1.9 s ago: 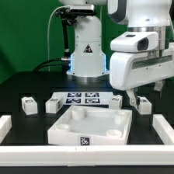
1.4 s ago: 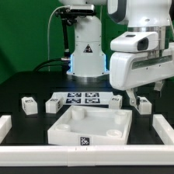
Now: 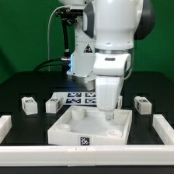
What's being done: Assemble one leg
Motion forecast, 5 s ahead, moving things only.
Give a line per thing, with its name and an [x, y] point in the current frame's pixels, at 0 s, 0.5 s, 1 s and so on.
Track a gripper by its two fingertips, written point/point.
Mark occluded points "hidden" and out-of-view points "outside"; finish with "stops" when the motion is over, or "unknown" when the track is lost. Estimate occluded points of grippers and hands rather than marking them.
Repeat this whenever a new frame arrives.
white square tabletop: [93, 126] [93, 126] [92, 127] [95, 130] [106, 132] [117, 133] [120, 133] [123, 132] stops
gripper: [109, 120]/[112, 110] [98, 124]/[102, 114] [100, 121]/[101, 117] [100, 119]/[101, 118] [104, 120]/[104, 119] [115, 121]/[115, 121] [116, 121]/[116, 121] [120, 121]/[120, 120] [121, 126]/[119, 116] [121, 126]/[119, 115] [123, 112]/[123, 103]

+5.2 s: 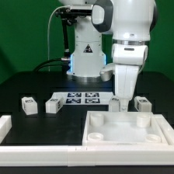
white table leg with tags: [143, 105] [143, 105] [143, 105] [143, 105] [143, 105] [143, 105] [143, 105] [143, 105] [144, 104] [146, 99] [147, 95]
gripper: [124, 111]/[125, 102] [119, 110]/[131, 103] [121, 105]/[143, 102] [135, 102]/[157, 99] [132, 101]/[153, 98] [129, 101]/[150, 98] [130, 104]/[151, 102] [132, 105]/[148, 103] [136, 104]/[145, 104] [135, 100]/[144, 99] [139, 89]/[148, 87]

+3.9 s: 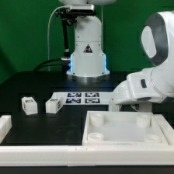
white table leg with tags: [144, 105] [145, 100] [147, 96] [149, 91] [150, 84] [152, 88] [158, 94] [161, 100] [162, 113] [161, 115] [160, 115]
gripper: [136, 104]/[145, 104] [135, 104]/[145, 103] [138, 87]/[147, 86] [142, 92]/[151, 91] [144, 87]/[154, 85] [145, 89]/[155, 88] [148, 96]/[159, 94] [152, 104]/[163, 103] [152, 121]/[164, 119] [156, 115]/[168, 114] [151, 118]/[163, 117]

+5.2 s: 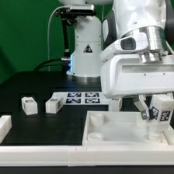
white table leg with tags: [160, 115] [159, 116] [158, 117] [158, 118] [159, 118] [159, 119] [159, 119] [159, 119] [158, 119] stops
gripper: [151, 118]/[163, 117] [149, 118]/[162, 117] [148, 120]/[160, 119] [148, 122]/[160, 121] [145, 123]/[160, 122] [139, 124]/[166, 121] [141, 114]/[168, 112] [144, 114]/[171, 110] [151, 114]/outside [149, 117]/[169, 112] [153, 116]/[165, 113]

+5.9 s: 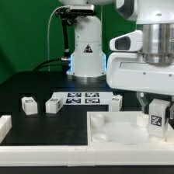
gripper: [151, 114]/[166, 116] [151, 113]/[163, 118] [147, 112]/outside [141, 115]/outside [145, 116]/outside [153, 115]/[167, 114] [153, 114]/[169, 115] [154, 113]/[166, 117] [147, 112]/outside [144, 114]/outside [145, 115]/outside

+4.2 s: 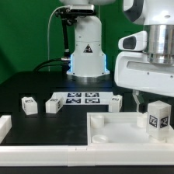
gripper: [145, 113]/outside [144, 115]/outside [145, 115]/[172, 113] [153, 114]/[166, 114] [153, 114]/[169, 116] [151, 113]/[164, 117] [148, 112]/[168, 119] [145, 114]/outside [143, 115]/outside [150, 116]/[168, 116] [152, 116]/[167, 117]

